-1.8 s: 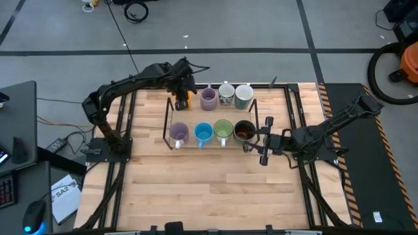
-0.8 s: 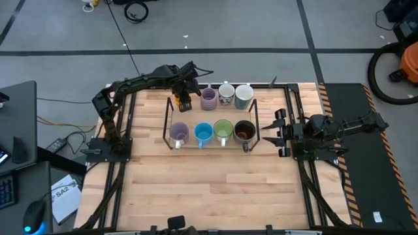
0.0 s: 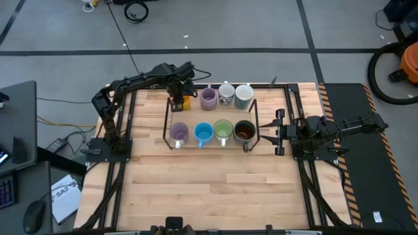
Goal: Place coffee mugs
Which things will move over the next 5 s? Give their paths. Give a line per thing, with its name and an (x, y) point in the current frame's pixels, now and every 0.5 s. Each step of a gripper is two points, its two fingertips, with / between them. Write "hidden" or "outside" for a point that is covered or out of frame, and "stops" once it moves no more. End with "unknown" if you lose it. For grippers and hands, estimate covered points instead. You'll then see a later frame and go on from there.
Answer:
yellow mug: (182, 101) (182, 101) (182, 101) (182, 101) (183, 102) (183, 104) (184, 107) (184, 109) (183, 111) stops
robot's left gripper: (182, 99)/(182, 104) (183, 100)/(182, 107) (182, 101)/(181, 108) (182, 104)/(182, 108) (182, 105)/(182, 106) (184, 102)/(184, 103) (184, 108)/(184, 109) (185, 114)/(185, 115) (185, 118)/(185, 119) (184, 119)/(184, 121) (183, 118)/(183, 122)

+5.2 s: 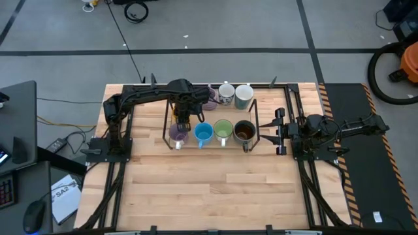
robot's left gripper: (182, 119)/(182, 123) (181, 119)/(181, 122) (184, 117)/(184, 121) (199, 103)/(200, 107) (208, 95)/(208, 99) (208, 92)/(209, 99) (210, 95)/(210, 102) (206, 98)/(206, 105) (205, 100)/(204, 106) stops

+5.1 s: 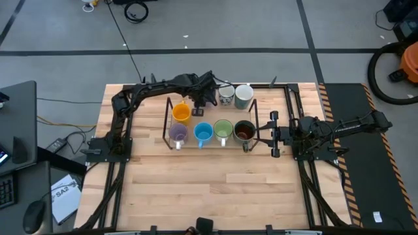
ribbed purple mug: (206, 97) (206, 103) (205, 108) (204, 111) stops
robot's left gripper: (205, 102)/(205, 103) (205, 101)/(205, 103) (206, 113)/(206, 114) (204, 117)/(204, 119) (205, 119)/(205, 121) (208, 118)/(208, 120) (207, 118)/(207, 120) (207, 118)/(207, 121) (206, 118)/(207, 121) (206, 117)/(206, 120) (208, 112)/(208, 116)

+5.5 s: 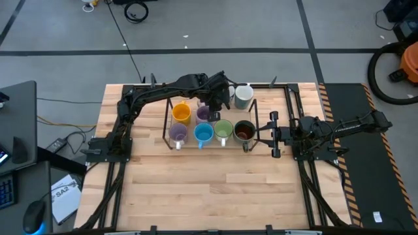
robot's left gripper: (221, 105)/(222, 108) (218, 108)/(218, 112) (215, 109)/(215, 112) (217, 107)/(217, 111) (222, 97)/(223, 102) (224, 91)/(223, 97) (225, 94)/(224, 100) (224, 92)/(224, 99) (205, 97)/(208, 103) (202, 103)/(205, 110) (201, 105)/(204, 112)

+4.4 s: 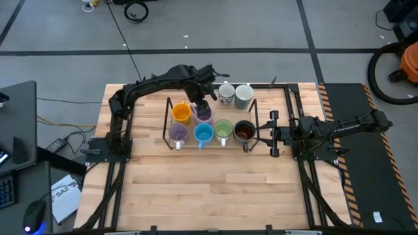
robot's left gripper: (202, 103)/(205, 110) (201, 104)/(204, 112) (202, 107)/(203, 113) (203, 108)/(203, 111) (203, 109)/(203, 110) (203, 107)/(203, 109) (203, 106)/(203, 111) (201, 107)/(201, 112) (202, 106)/(202, 111) (205, 117)/(205, 124) (204, 117)/(206, 129)

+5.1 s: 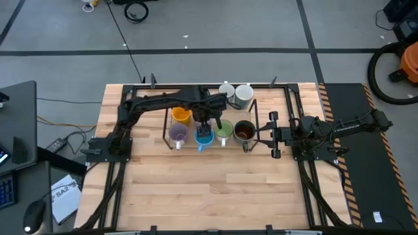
robot's left gripper: (204, 116)/(206, 129) (205, 116)/(208, 129) (202, 120)/(204, 132) (202, 121)/(203, 130) (201, 122)/(202, 128) (201, 122)/(202, 128) (202, 119)/(203, 129) (202, 116)/(203, 127) (212, 111)/(213, 121) (206, 108)/(207, 117) (196, 104)/(199, 114)
robot's right gripper: (253, 140)/(253, 131) (253, 140)/(253, 132) (254, 141)/(253, 132) (254, 141)/(253, 132) (254, 141)/(253, 132) (254, 141)/(253, 132) (254, 141)/(253, 132) (254, 140)/(253, 132) (254, 140)/(253, 132) (255, 137)/(255, 128) (244, 116)/(246, 108)

